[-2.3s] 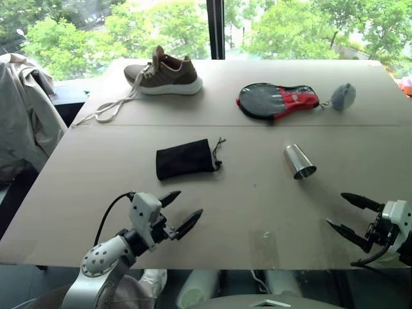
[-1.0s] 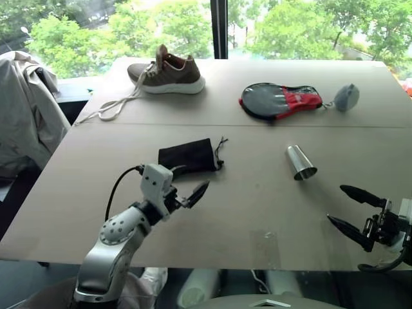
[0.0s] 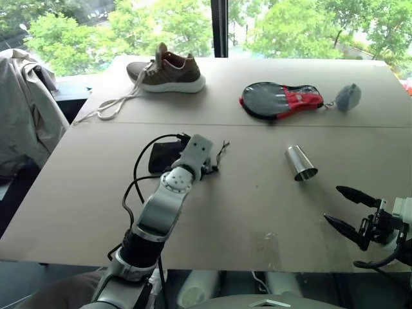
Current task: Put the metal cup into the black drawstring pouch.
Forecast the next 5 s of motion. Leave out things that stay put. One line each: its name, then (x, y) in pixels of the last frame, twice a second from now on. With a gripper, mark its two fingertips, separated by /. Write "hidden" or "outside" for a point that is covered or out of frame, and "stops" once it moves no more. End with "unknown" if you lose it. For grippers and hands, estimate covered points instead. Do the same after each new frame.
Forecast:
black drawstring pouch: (178, 158) (158, 154) (168, 146) (188, 140) (203, 138) (219, 135) (225, 131) (229, 128) (230, 114) (235, 110) (245, 118)
metal cup: (301, 163) (301, 163) (301, 163) (301, 163) (301, 162) (261, 129) (244, 133) (238, 142) (242, 125) (245, 115) hidden
left gripper: (188, 153)/(202, 161) (166, 153)/(171, 156) (174, 141)/(177, 144) (188, 137)/(190, 141) (200, 136)/(202, 138) (214, 129)/(216, 132) (221, 123)/(223, 126) (227, 122)/(228, 124) (236, 129)/(238, 132) (247, 130)/(248, 134) (256, 127)/(257, 130)
right gripper: (324, 215)/(336, 187) (323, 214)/(336, 187) (315, 200)/(332, 177) (305, 182)/(327, 162) (306, 168)/(315, 159) (270, 135)/(274, 129) (253, 139)/(257, 132) (247, 146)/(252, 139) (248, 133)/(253, 128) (247, 125)/(252, 121) (250, 125)/(255, 121)

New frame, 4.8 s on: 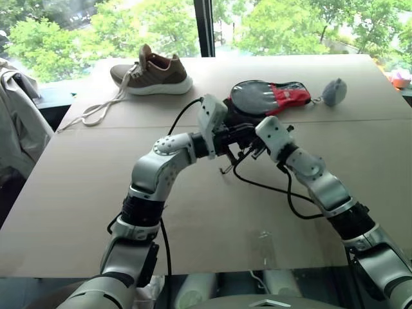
black drawstring pouch: (242, 118) (250, 117) (255, 120) (261, 133) (258, 127) (264, 120) (255, 100) (247, 107) (252, 118) (244, 114) (238, 110)
left gripper: (254, 126)/(256, 129) (258, 129)/(259, 132) (262, 131)/(264, 134) (258, 121)/(259, 124) (258, 111)/(259, 114) (261, 103)/(263, 106) (246, 80)/(248, 84) (248, 94)/(250, 98) (261, 110)/(263, 114) (248, 102)/(250, 106) (235, 94)/(237, 97)
right gripper: (246, 126)/(250, 121) (256, 125)/(261, 121) (258, 128)/(262, 124) (251, 136)/(254, 130) (249, 140)/(254, 134) (257, 162)/(263, 156) (261, 160)/(272, 151) (258, 156)/(269, 149) (252, 150)/(263, 144) (244, 147)/(252, 141) (234, 145)/(243, 139)

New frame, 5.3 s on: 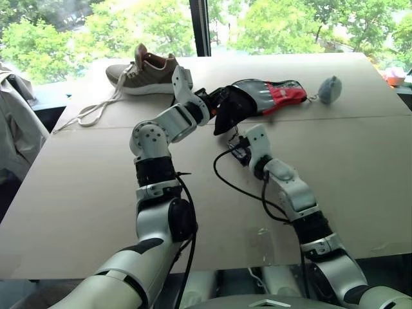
black drawstring pouch: (234, 108) (236, 106) (234, 105) (243, 103) (263, 97) (283, 91) (271, 95) (270, 103) (236, 102) (265, 94) (244, 108)
left gripper: (227, 89)/(229, 92) (228, 86)/(230, 90) (227, 85)/(229, 89) (225, 82)/(227, 85) (225, 75)/(227, 77) (225, 68)/(228, 70) (247, 40)/(266, 39) (263, 39)/(276, 43) (267, 50)/(274, 51) (272, 70)/(278, 82) (256, 39)/(270, 50)
right gripper: (228, 144)/(238, 137) (228, 138)/(239, 132) (230, 134)/(237, 131) (238, 116)/(241, 113) (259, 67)/(262, 63) (281, 18)/(283, 12) (276, 4)/(278, 1) (267, 10)/(269, 4) (268, 5)/(271, 0) (268, 8)/(270, 1) (270, 8)/(272, 1)

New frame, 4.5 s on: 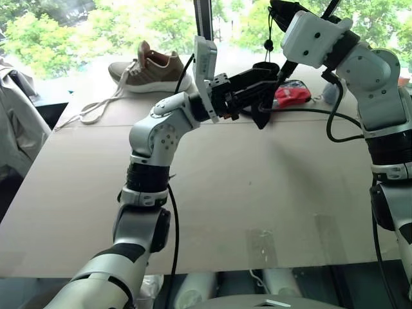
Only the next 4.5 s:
black drawstring pouch: (265, 94) (244, 108) (261, 99) (241, 116) (247, 98) (247, 106) (250, 97) (227, 132) (223, 141) (224, 144)
left gripper: (272, 70)/(278, 82) (256, 39)/(270, 50) (263, 40)/(277, 50) (267, 38)/(277, 45) (270, 37)/(277, 41) (258, 76)/(263, 80) (264, 61)/(270, 67) (247, 119)/(251, 124) (227, 145)/(234, 159) (207, 164)/(218, 188)
right gripper: (268, 8)/(270, 1) (270, 8)/(272, 1) (268, 6)/(270, 0) (268, 9)/(270, 2) (268, 15)/(270, 8) outside outside (306, 127)/(310, 124) (306, 152)/(312, 144) (305, 184)/(314, 169)

